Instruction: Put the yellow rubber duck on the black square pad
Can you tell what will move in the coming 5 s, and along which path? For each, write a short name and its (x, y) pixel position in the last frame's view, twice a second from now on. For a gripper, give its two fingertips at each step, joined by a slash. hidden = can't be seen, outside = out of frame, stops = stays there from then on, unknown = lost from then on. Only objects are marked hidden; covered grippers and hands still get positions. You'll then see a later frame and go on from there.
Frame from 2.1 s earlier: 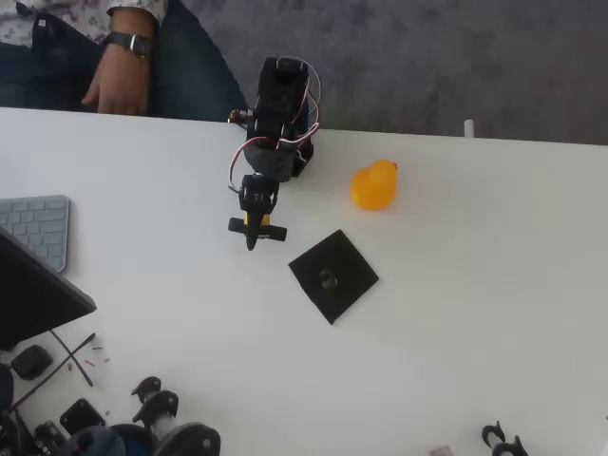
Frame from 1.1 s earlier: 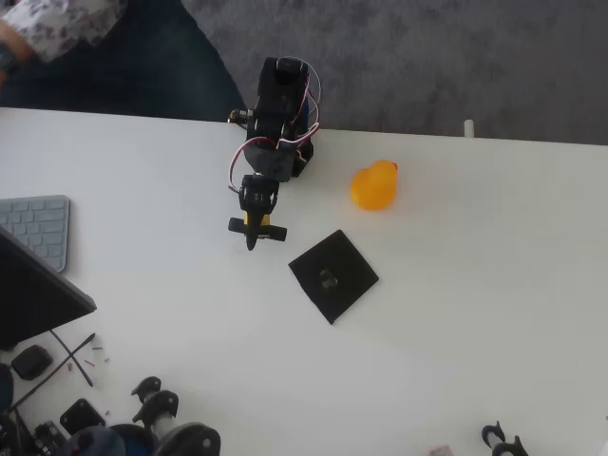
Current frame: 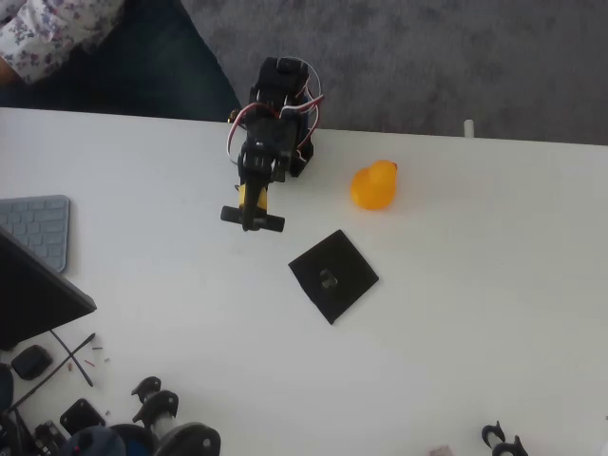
black robot gripper: (246, 228)/(245, 231) (246, 233)/(245, 237) (237, 244)/(237, 248) (229, 248)/(228, 252) (235, 249)/(236, 253) (240, 254)/(242, 257) (246, 258)/(249, 262) (281, 256)/(285, 259) (348, 237)/(354, 239) (368, 204)/(375, 206) (387, 176)/(393, 177)

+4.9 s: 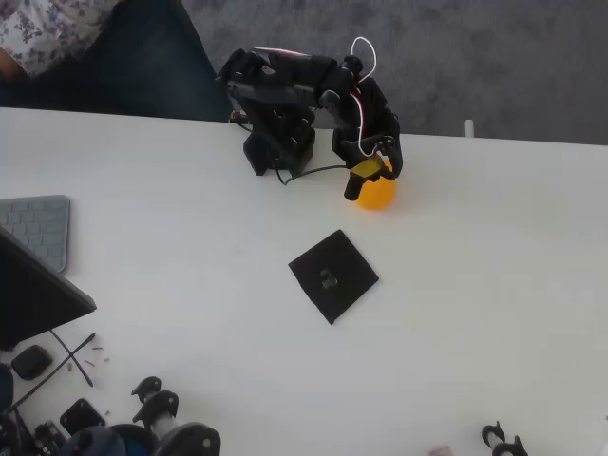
black robot gripper: (385, 178)/(391, 180) (396, 169)/(401, 167) (400, 163)/(405, 161) (399, 167)/(427, 158) (389, 171)/(422, 163) (379, 175)/(412, 169) (375, 178)/(408, 171) (370, 180)/(401, 175) (370, 179)/(400, 175) (372, 176)/(398, 171) (376, 177)/(400, 173)

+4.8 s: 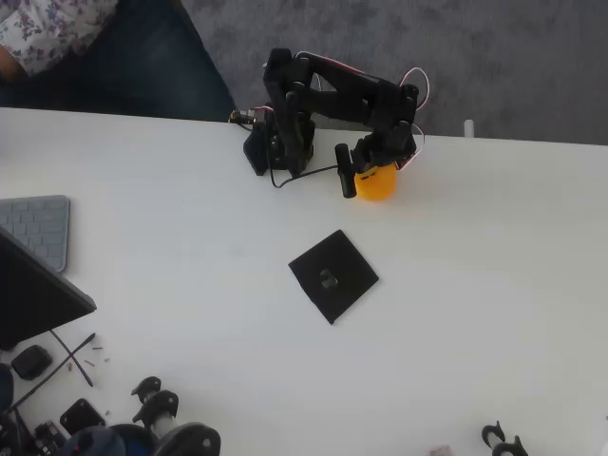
yellow rubber duck: (376, 179) (384, 187) (393, 199) (373, 237) (346, 271) (332, 275) (327, 270) (330, 269) (332, 268) stops
black robot gripper: (373, 174)/(397, 169) (381, 182)/(405, 178) (389, 194)/(415, 191) (367, 228)/(393, 233) (338, 256)/(364, 272) (324, 260)/(347, 278) (321, 257)/(343, 274) (324, 257)/(346, 274) (325, 258)/(349, 275) (324, 259)/(352, 280) (323, 260)/(355, 284)

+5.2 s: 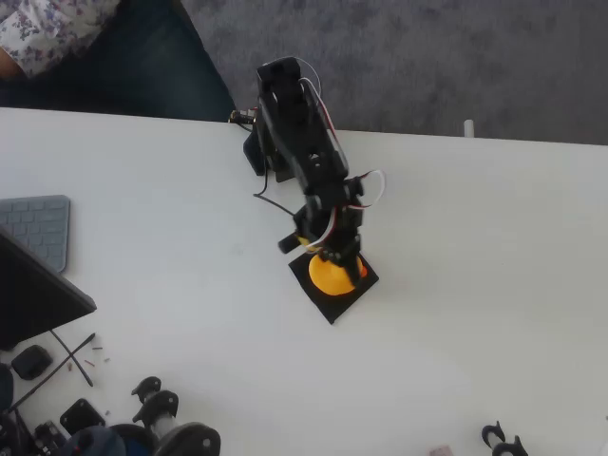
black robot gripper: (323, 260)/(356, 286) (279, 276)/(295, 304) (259, 262)/(274, 293) (241, 253)/(248, 284) (242, 240)/(243, 262) (265, 242)/(269, 259) (280, 247)/(288, 262) (280, 247)/(285, 257) (280, 247)/(282, 252) stops

